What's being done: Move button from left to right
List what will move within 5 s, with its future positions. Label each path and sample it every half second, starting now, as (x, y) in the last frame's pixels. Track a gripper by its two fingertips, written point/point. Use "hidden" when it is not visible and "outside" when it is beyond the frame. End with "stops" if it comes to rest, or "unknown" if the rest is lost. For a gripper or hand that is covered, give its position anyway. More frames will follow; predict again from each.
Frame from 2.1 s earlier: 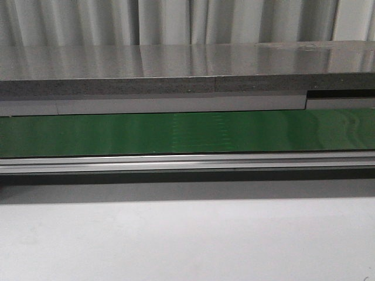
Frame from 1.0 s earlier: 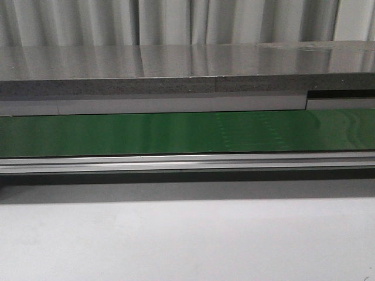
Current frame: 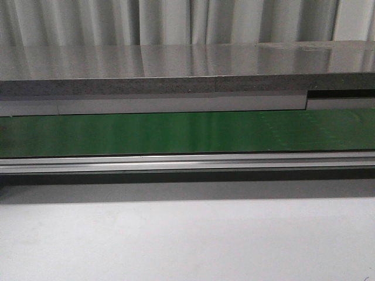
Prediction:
yellow and black push button: hidden hidden (0, 121) (2, 123) (22, 125) (45, 126) (71, 126) (98, 125) (124, 124) (151, 124) (177, 124)
robot's left gripper: outside outside/(0, 132) outside/(5, 128) outside/(11, 86) outside outside outside stops

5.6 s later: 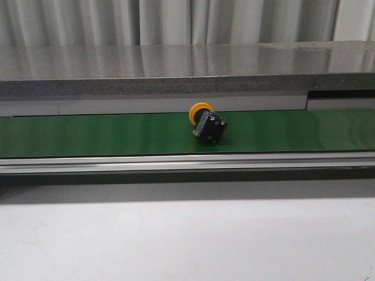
yellow and black push button: (208, 124) (234, 123) (260, 122) (285, 122) (310, 122) (335, 121) (337, 114) (343, 86) hidden hidden hidden
robot's right gripper: outside outside outside (350, 71)/outside (318, 91)/(360, 96) (312, 128)/(351, 132) (323, 130)/(342, 132) (362, 71)/outside outside outside outside

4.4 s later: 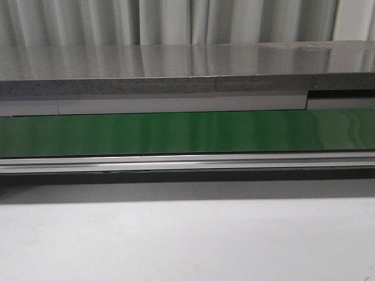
robot's right gripper: outside outside outside outside outside (360, 18)/outside outside outside outside outside outside

